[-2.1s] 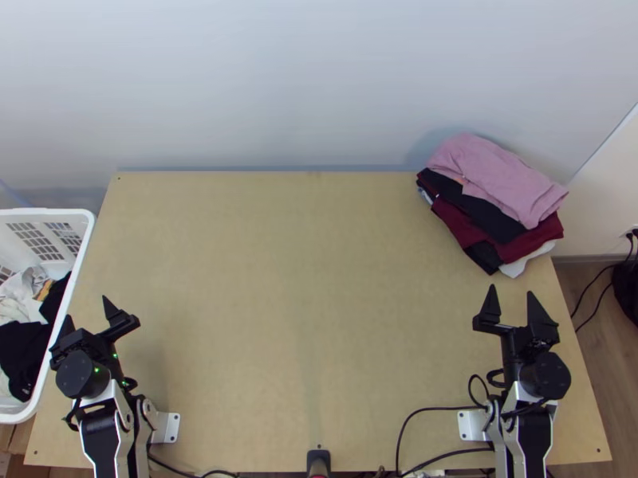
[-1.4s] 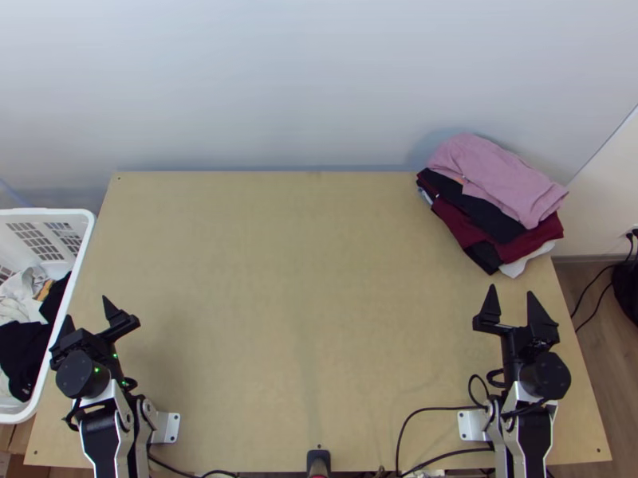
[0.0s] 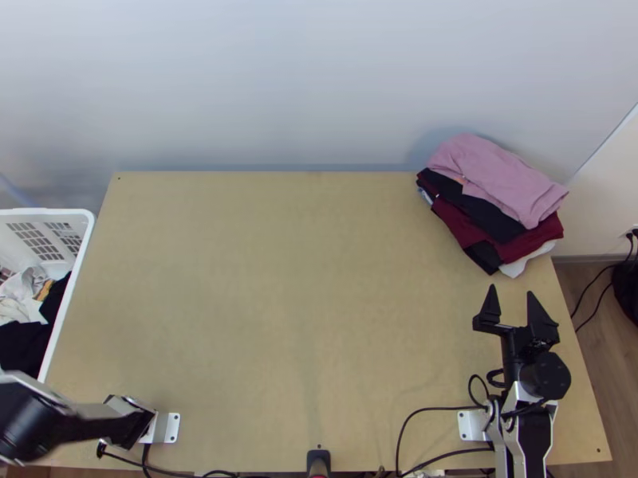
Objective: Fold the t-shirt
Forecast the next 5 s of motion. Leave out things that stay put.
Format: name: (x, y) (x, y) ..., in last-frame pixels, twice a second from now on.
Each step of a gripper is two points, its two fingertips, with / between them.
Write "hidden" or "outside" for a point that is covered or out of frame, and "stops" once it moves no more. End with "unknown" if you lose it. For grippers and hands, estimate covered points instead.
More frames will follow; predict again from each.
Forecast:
black t-shirt: (22, 349) (22, 349) (22, 349) (22, 349) (20, 345) (20, 327) (50, 288) (88, 243) (128, 211) (179, 228) (230, 245)
robot's left gripper: outside outside outside outside (3, 334)/(3, 334) outside outside outside (10, 64)/(10, 64) (213, 138)/(213, 138) (339, 228)/(339, 228)

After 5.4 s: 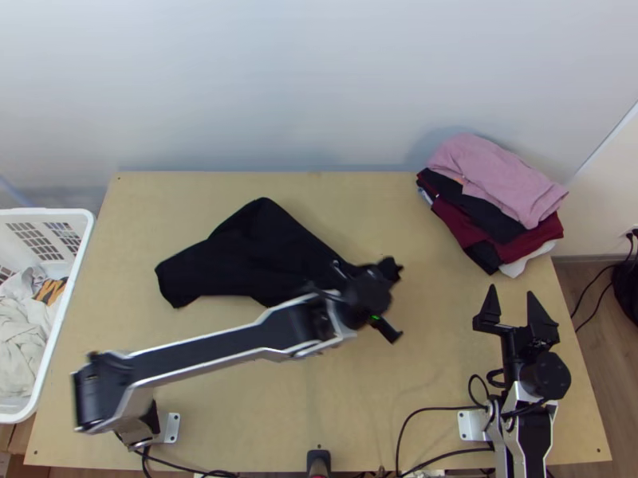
black t-shirt: (271, 259) (277, 266) (282, 274) (288, 281) stops
robot's left gripper: (393, 286)/(393, 286) (434, 289)/(434, 289) (392, 241)/(392, 241) (307, 193)/(307, 193) (233, 177)/(233, 177) (228, 175)/(228, 175) (229, 174)/(229, 174) (227, 173)/(227, 173) (225, 171)/(225, 171) (223, 170)/(223, 170) (220, 169)/(220, 169)
robot's right gripper: (512, 287)/(512, 287) (512, 287)/(512, 287) (512, 287)/(512, 287) (512, 287)/(512, 287) (512, 287)/(512, 287) (490, 288)/(490, 288) (461, 291)/(461, 291) (439, 318)/(439, 318) (436, 319)/(436, 319) (429, 322)/(429, 322) (420, 312)/(420, 312)

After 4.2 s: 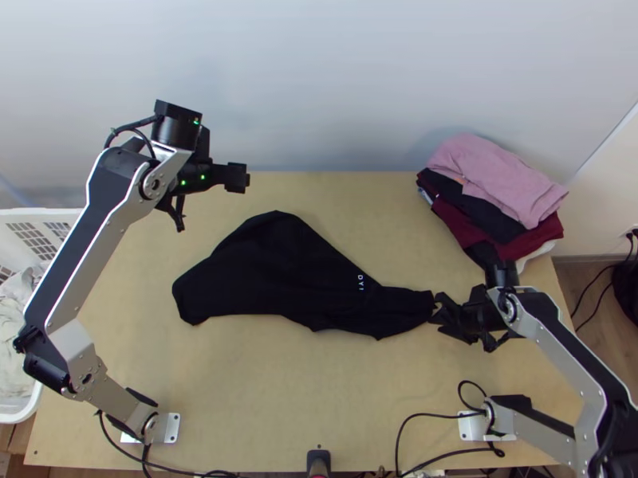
black t-shirt: (288, 281) (288, 280) (288, 279) (288, 274) (289, 261) (289, 249) (296, 247) (312, 261) (329, 276) (332, 254) (332, 224)
robot's left gripper: (224, 171)/(224, 171) (221, 170)/(221, 170) (223, 170)/(223, 170) (258, 205)/(258, 205) (278, 216)/(278, 216) (274, 209)/(274, 209) (226, 115)/(226, 115) (185, 100)/(185, 100) (225, 225)/(225, 225) (258, 198)/(258, 198) (276, 156)/(276, 156)
robot's right gripper: (433, 323)/(433, 323) (426, 319)/(426, 319) (422, 309)/(422, 309) (428, 301)/(428, 301) (431, 297)/(431, 297) (436, 281)/(436, 281) (462, 218)/(462, 218) (511, 171)/(511, 171) (507, 221)/(507, 221) (484, 215)/(484, 215) (471, 215)/(471, 215)

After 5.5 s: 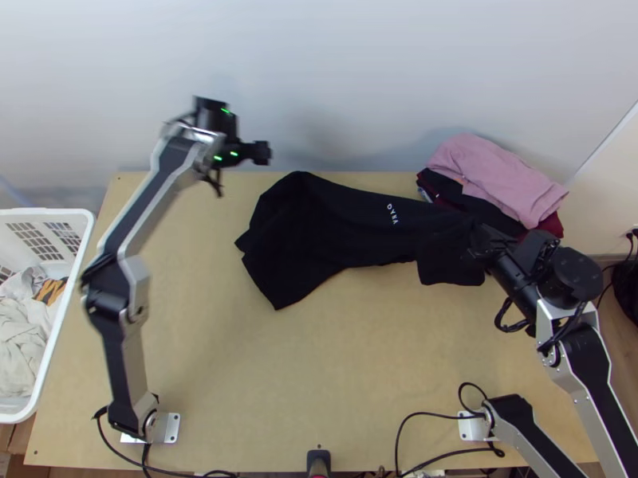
black t-shirt: (339, 233) (339, 236) (339, 236) (340, 237) (340, 237) (340, 237) (341, 233) (324, 211) (309, 154) (312, 218) (319, 314)
robot's left gripper: (253, 147)/(253, 147) (227, 220)/(227, 220) (243, 293)/(243, 293) (259, 297)/(259, 297) (265, 299)/(265, 299) (271, 289)/(271, 289) (253, 243)/(253, 243) (191, 174)/(191, 174) (120, 78)/(120, 78) (43, 67)/(43, 67) outside
robot's right gripper: (470, 215)/(470, 215) (467, 219)/(467, 219) (465, 220)/(465, 220) (462, 220)/(462, 220) (461, 218)/(461, 218) (460, 217)/(460, 217) (459, 219)/(459, 219) (475, 183)/(475, 183) (525, 62)/(525, 62) (620, 74)/(620, 74) outside

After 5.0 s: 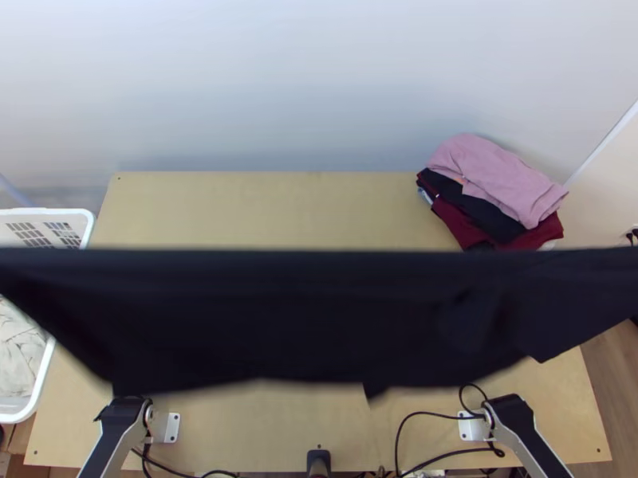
black t-shirt: (319, 314) (301, 337) (306, 313) (305, 289) (299, 270) stops
robot's left gripper: outside (124, 277)/(124, 277) (174, 250)/(174, 250) (192, 206)/(192, 206) (192, 190)/(192, 190) (157, 182)/(157, 182) (144, 182)/(144, 182) (142, 189)/(142, 189) (136, 194)/(136, 194) (145, 248)/(145, 248) (149, 333)/(149, 333)
robot's right gripper: outside (481, 229)/(481, 229) (422, 211)/(422, 211) (410, 186)/(410, 186) (397, 166)/(397, 166) (415, 181)/(415, 181) (431, 275)/(431, 275) (420, 313)/(420, 313) (408, 317)/(408, 317) (404, 317)/(404, 317) (403, 316)/(403, 316)

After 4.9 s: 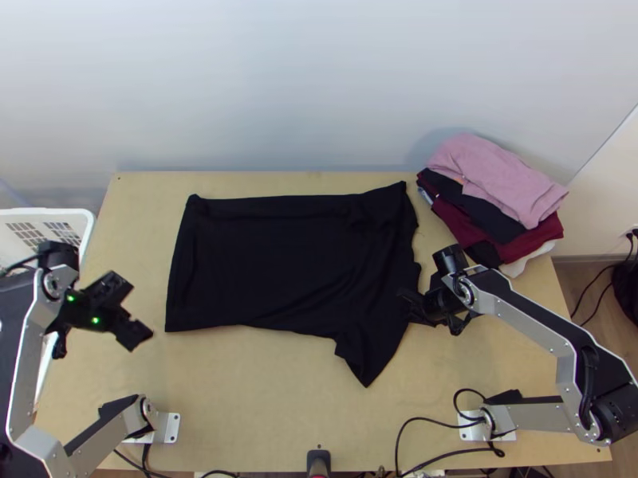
robot's left gripper: (144, 326)/(144, 326) (163, 328)/(163, 328) (176, 322)/(176, 322) (179, 296)/(179, 296) (195, 266)/(195, 266) (182, 251)/(182, 251) (172, 270)/(172, 270) (176, 277)/(176, 277) (185, 280)/(185, 280) (182, 277)/(182, 277) (161, 262)/(161, 262)
robot's right gripper: (403, 316)/(403, 316) (403, 316)/(403, 316) (402, 315)/(402, 315) (402, 317)/(402, 317) (401, 317)/(401, 317) (398, 316)/(398, 316) (392, 315)/(392, 315) (388, 311)/(388, 311) stops

